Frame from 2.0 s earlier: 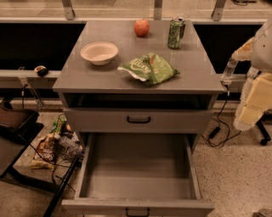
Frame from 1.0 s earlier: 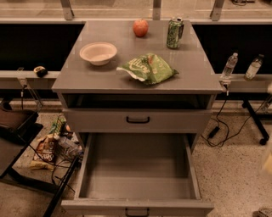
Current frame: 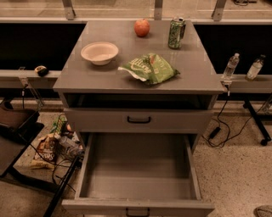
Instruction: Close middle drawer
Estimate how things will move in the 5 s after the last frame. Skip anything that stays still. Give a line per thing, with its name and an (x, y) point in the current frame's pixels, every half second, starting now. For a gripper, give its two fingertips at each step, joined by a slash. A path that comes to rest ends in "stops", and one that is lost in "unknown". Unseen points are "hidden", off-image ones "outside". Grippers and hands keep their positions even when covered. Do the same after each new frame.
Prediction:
gray drawer with black handle: (138, 177) (138, 177) (138, 177) (138, 177) (138, 177) (138, 177) (138, 177) (138, 177) (138, 177) (138, 175) (138, 169)
robot gripper: outside outside (258, 188)/(260, 215) outside outside outside (184, 215)/(181, 215) (180, 215)/(178, 215) (170, 215)/(168, 215) (161, 214)/(159, 215) (158, 207)/(155, 214)

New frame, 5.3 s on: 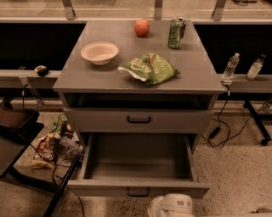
gray drawer with black handle: (139, 164) (138, 160) (139, 155) (139, 152) (139, 149) (139, 146) (139, 145) (139, 145) (139, 143) stops
robot gripper: (156, 203)/(153, 212) (152, 186)/(149, 195) (151, 179)/(149, 187) (150, 173)/(147, 182) (149, 167)/(146, 176) (148, 163)/(145, 172) (147, 161)/(144, 174) (145, 160)/(140, 177) (146, 154)/(139, 183) (147, 150)/(139, 185) (145, 159)/(140, 178)

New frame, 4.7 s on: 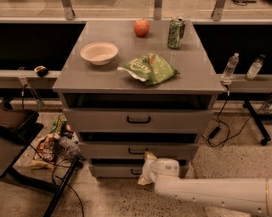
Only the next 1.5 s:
robot gripper: (146, 152)/(139, 183) (150, 165)/(145, 182) (163, 183)/(160, 194) (179, 196)/(177, 205)

